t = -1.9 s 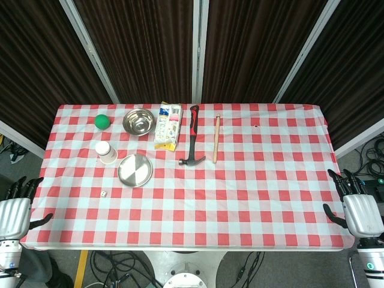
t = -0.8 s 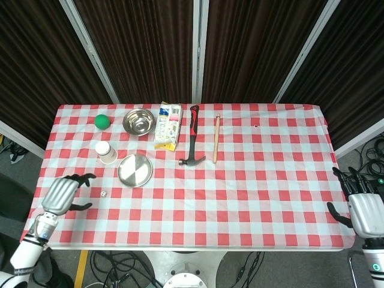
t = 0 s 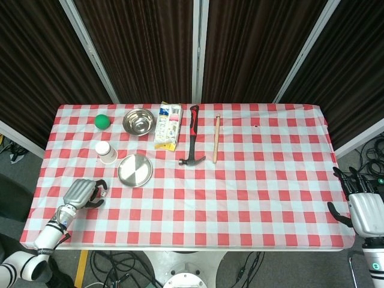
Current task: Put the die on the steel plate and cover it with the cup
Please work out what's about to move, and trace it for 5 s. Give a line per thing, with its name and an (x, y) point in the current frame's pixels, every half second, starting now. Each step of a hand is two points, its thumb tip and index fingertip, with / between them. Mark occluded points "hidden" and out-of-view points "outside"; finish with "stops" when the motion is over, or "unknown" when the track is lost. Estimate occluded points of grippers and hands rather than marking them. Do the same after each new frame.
small white die: (104, 194) (103, 194) (113, 184) (130, 174) (132, 172) (132, 172) (132, 172) (132, 172) hidden hidden hidden
white paper cup: (106, 152) (106, 152) (106, 152) (106, 152) (106, 152) (106, 152) (106, 152) (106, 153) (119, 158) (132, 168) (126, 163)
left robot hand: (104, 200)/(107, 189) (103, 197)/(104, 191) (112, 187)/(113, 181) (126, 177)/(127, 169) (112, 176)/(112, 158) (100, 166)/(92, 144) (107, 161)/(97, 140) (110, 157)/(104, 142) (121, 162)/(119, 147) (135, 173)/(135, 158) (129, 168)/(127, 153)

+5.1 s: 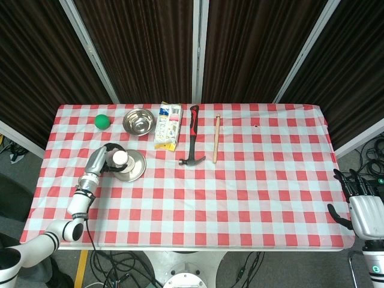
white paper cup: (124, 161) (132, 169) (133, 169) (126, 163) (127, 164) (132, 168) (126, 164) (122, 163) (131, 171) (120, 160) (98, 163)
round steel plate: (129, 166) (133, 170) (135, 170) (129, 167) (131, 169) (134, 170) (129, 167) (127, 166) (135, 173) stops
left robot hand: (127, 166)/(125, 151) (135, 175)/(136, 160) (137, 176)/(137, 161) (129, 169)/(128, 154) (130, 168)/(129, 153) (136, 174)/(136, 159) (130, 169)/(128, 154) (127, 167)/(125, 152) (134, 175)/(134, 160) (123, 164)/(121, 149) (103, 166)/(99, 152)

